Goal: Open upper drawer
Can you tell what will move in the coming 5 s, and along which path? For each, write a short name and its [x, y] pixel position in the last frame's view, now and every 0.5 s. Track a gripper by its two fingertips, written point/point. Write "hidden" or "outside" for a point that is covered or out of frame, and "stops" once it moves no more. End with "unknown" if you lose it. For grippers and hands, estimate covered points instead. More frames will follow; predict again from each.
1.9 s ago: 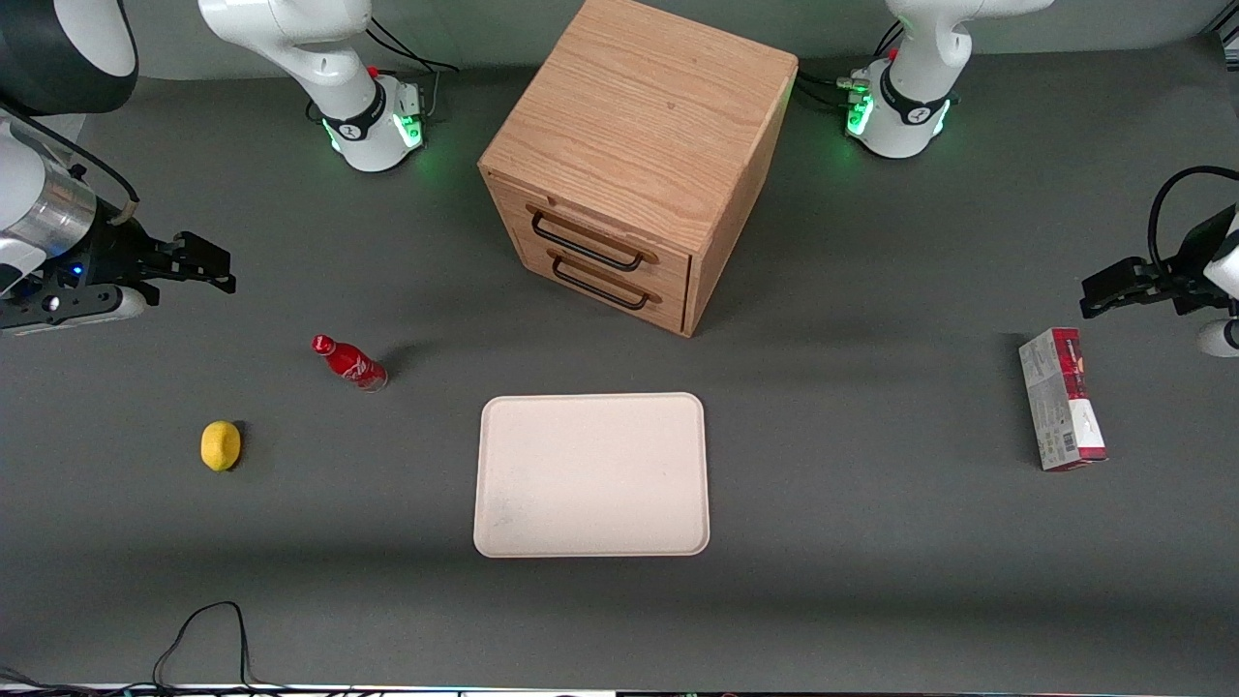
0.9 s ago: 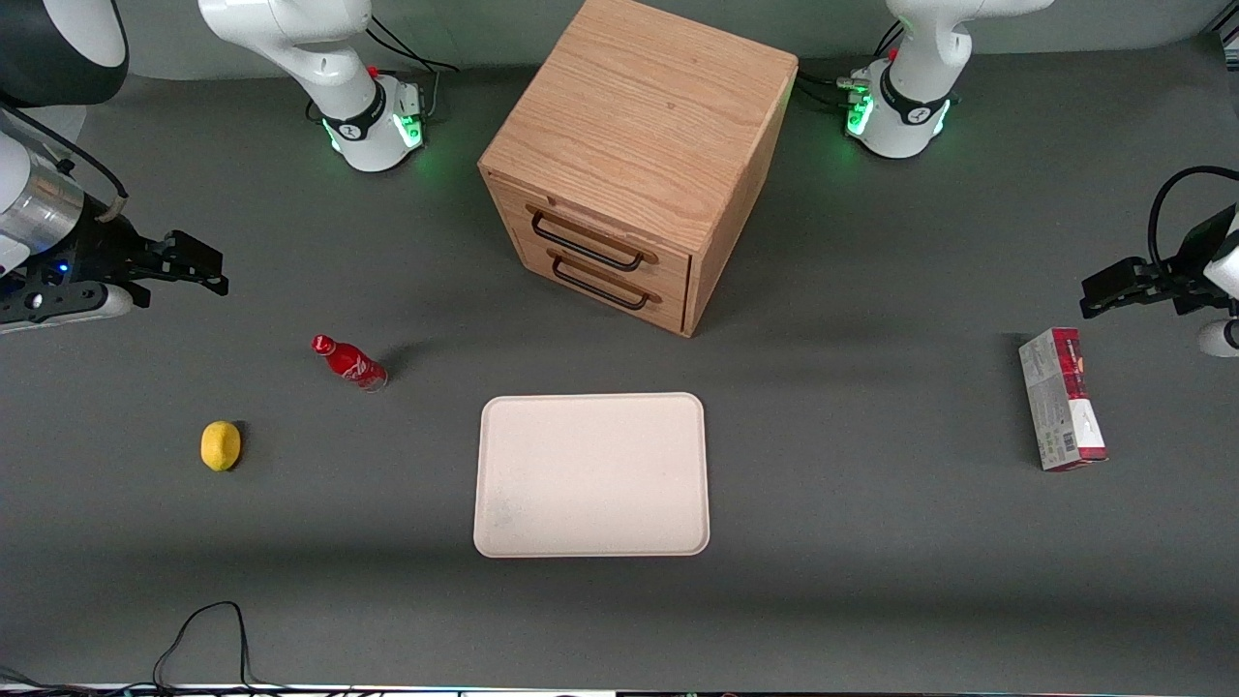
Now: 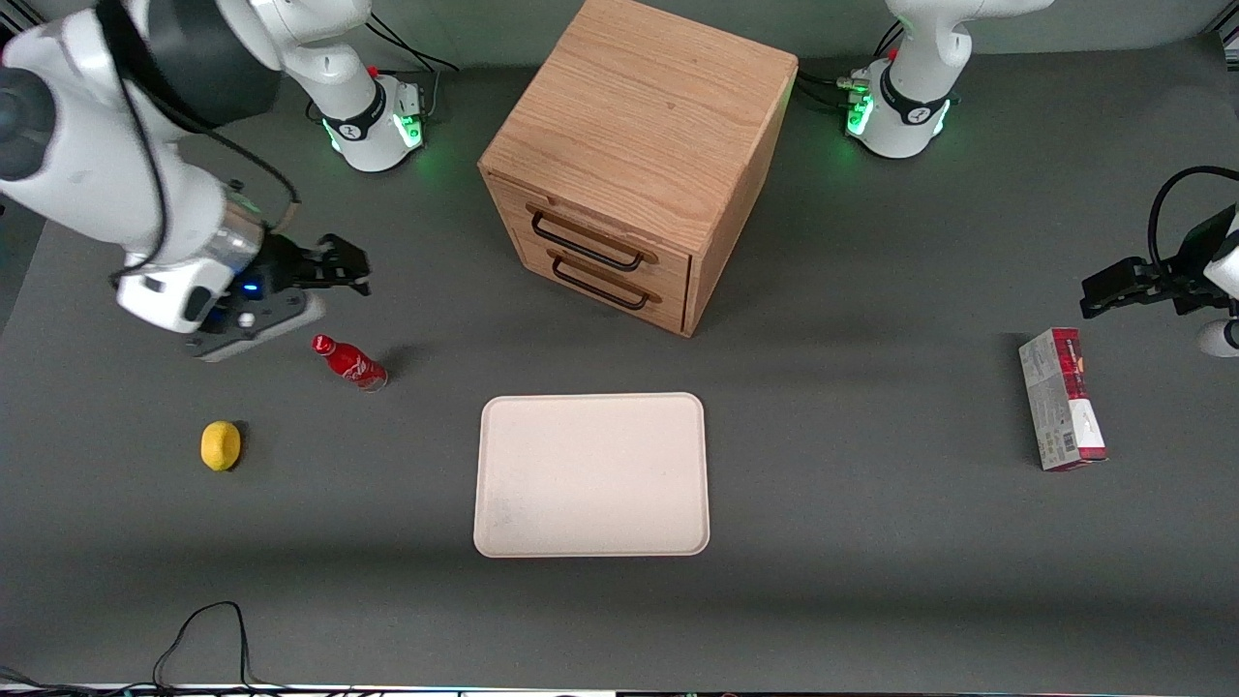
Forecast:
gripper: [299, 318]/[365, 290] [405, 322]/[462, 281] [488, 305]/[530, 253] [537, 298]/[572, 243] [558, 294]/[590, 239] [562, 293]/[593, 240] [560, 297]/[591, 243] [560, 299]/[589, 247] [560, 302]/[589, 249] [549, 317]/[579, 265] [539, 328]/[571, 276]

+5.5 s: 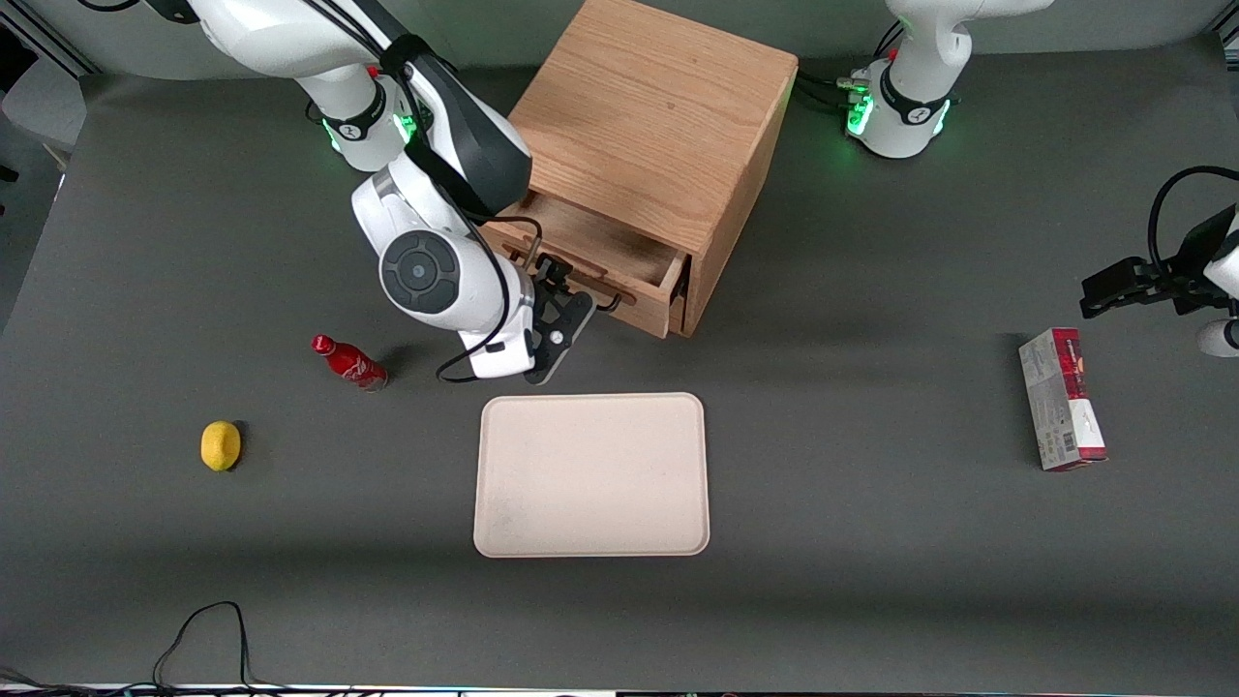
wooden upper drawer with black handle: [610, 203] [599, 222] [592, 239] [588, 246] [583, 256] [579, 264] [572, 274] [569, 282] [562, 293] [555, 305] [550, 314]
gripper: [529, 339]/[563, 288] [519, 360]/[555, 309] [508, 379]/[545, 329] [500, 389]/[538, 339] [495, 396]/[533, 347] [488, 406]/[526, 357] [480, 416]/[519, 368] [478, 425]/[517, 377] [467, 440]/[508, 394] [460, 453]/[502, 408] [448, 461]/[491, 417]

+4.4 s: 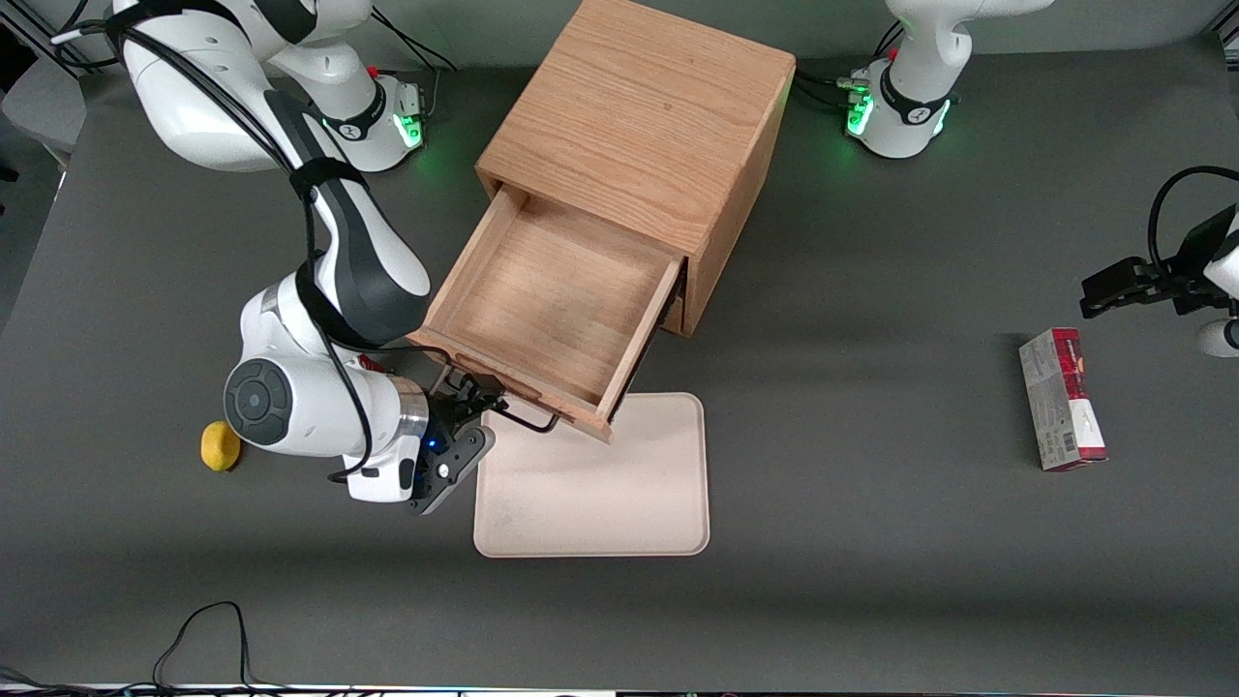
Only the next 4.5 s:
gripper: [461, 452]/[503, 406] [448, 461]/[491, 417] [447, 461]/[490, 417] [446, 459]/[490, 415] [432, 453]/[475, 409] [382, 426]/[427, 378] [267, 345]/[326, 301] [180, 298]/[243, 280] [155, 300]/[223, 284] [176, 313]/[246, 293]

